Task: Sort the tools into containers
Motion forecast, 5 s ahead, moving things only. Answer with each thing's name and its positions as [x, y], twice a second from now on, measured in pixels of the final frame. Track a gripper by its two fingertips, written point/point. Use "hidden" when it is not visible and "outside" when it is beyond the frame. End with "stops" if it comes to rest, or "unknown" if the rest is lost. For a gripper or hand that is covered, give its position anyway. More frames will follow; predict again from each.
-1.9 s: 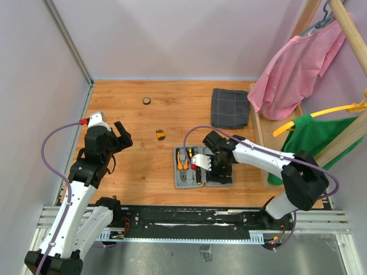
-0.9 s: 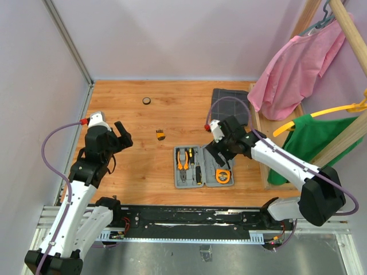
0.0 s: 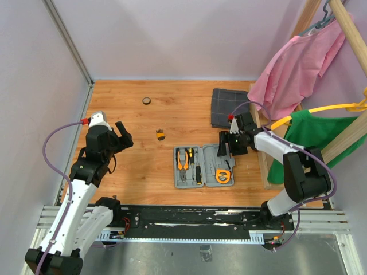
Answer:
grey tool case: [204, 167] [198, 168] [195, 169] [191, 170] stops
orange tape measure: [223, 176] [217, 179] [214, 180] [211, 181] stops
robot's left gripper: [112, 141]/[130, 135] [112, 142]/[131, 135] [118, 141]/[136, 135] [134, 142]/[150, 138] [154, 163]/[164, 162] [158, 170]/[164, 170] [162, 170]/[163, 170] stops
robot's right gripper: [218, 155]/[231, 154] [210, 161]/[222, 163] [217, 154]/[233, 154] [215, 160]/[230, 161] [202, 172]/[217, 169] [202, 171]/[216, 169] [200, 174]/[210, 171] [201, 175]/[208, 172] [202, 180]/[207, 175] [197, 179]/[208, 170] [204, 178]/[212, 176]

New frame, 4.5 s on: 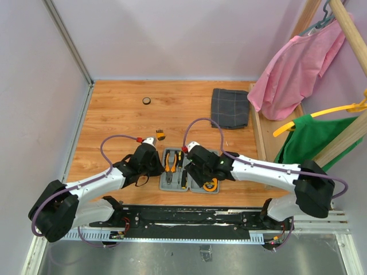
robot's right gripper: [198, 180]/[208, 171] [204, 178]/[212, 175] [206, 181]/[212, 178] [206, 184]/[212, 181] [207, 184]/[215, 180] [200, 179]/[211, 175] [203, 180]/[210, 177] [202, 182]/[208, 179] [199, 179]/[207, 175] [205, 183]/[210, 180] [204, 187]/[208, 185]

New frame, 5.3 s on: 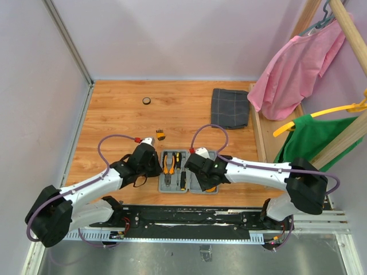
robot's left gripper: [159, 170]/[162, 170] [156, 162]/[162, 161] [148, 155]/[156, 154] [142, 148]/[155, 144] [142, 131]/[158, 126] [150, 135]/[165, 133] [152, 135]/[165, 133] [155, 135]/[166, 133] [159, 136]/[166, 136] [159, 131]/[166, 132] [181, 147]/[187, 150]
robot's right gripper: [204, 186]/[209, 184] [207, 178]/[211, 177] [207, 185]/[212, 183] [206, 187]/[211, 185] [202, 172]/[212, 167] [212, 177]/[225, 171] [212, 178]/[226, 172] [212, 179]/[226, 173] [213, 180]/[227, 174] [214, 179]/[227, 174] [224, 170]/[238, 167]

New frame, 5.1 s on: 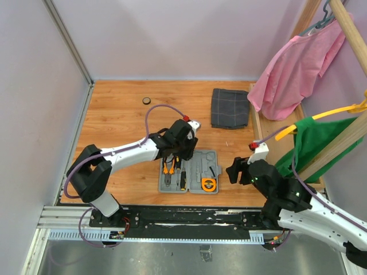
robot's left gripper: [186, 152]/[192, 155] [192, 158]/[196, 163] [200, 153]/[202, 160] [199, 156]/[200, 163] [196, 152]/[200, 164] [193, 140]/[200, 151] [161, 150]/[172, 153] [155, 155]/[166, 156] stops
robot's right gripper: [227, 168]/[242, 166] [233, 168]/[248, 167] [234, 170]/[250, 168] [235, 171]/[250, 169] [235, 171]/[250, 169] [225, 178]/[239, 173] [205, 167]/[217, 158] [196, 165]/[206, 150] [196, 166]/[205, 151] [197, 163]/[204, 150] [195, 161]/[203, 148]

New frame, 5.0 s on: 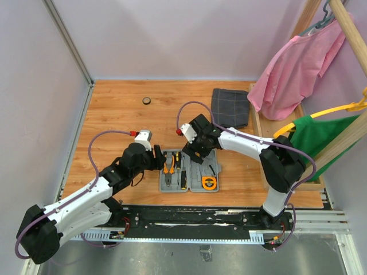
robot's left gripper: [154, 156]/[166, 158] [153, 156]/[165, 158] [153, 157]/[165, 158] [154, 156]/[165, 158] [154, 157]/[165, 158] [151, 159]/[161, 158] [148, 162]/[158, 161] [149, 163]/[159, 162] stops
robot's right gripper: [196, 161]/[203, 148] [196, 162]/[203, 148] [196, 160]/[202, 149] [194, 161]/[200, 149] [200, 158]/[208, 153] [206, 156]/[209, 155] [205, 152]/[207, 152] [203, 154]/[205, 154] [200, 155]/[202, 155] [201, 151]/[204, 150] [204, 155]/[206, 154]

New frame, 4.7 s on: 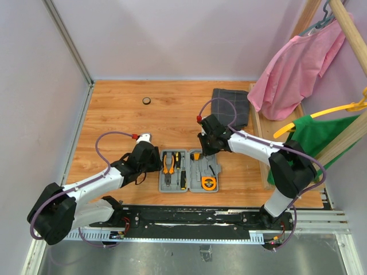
robot's left gripper: [152, 163]/[161, 163] [152, 163]/[161, 163] [152, 163]/[162, 163] [152, 163]/[162, 163] [149, 153]/[160, 152] [140, 117]/[155, 114] [137, 104]/[153, 100] [140, 102]/[155, 100] [139, 100]/[154, 98] [139, 103]/[151, 101] [143, 102]/[151, 101]
robot's right gripper: [204, 153]/[206, 153] [203, 155]/[206, 154] [200, 155]/[203, 154] [197, 154]/[200, 153] [205, 154]/[213, 150] [211, 166]/[225, 160] [214, 171]/[229, 165] [216, 173]/[231, 167] [215, 175]/[231, 169] stops

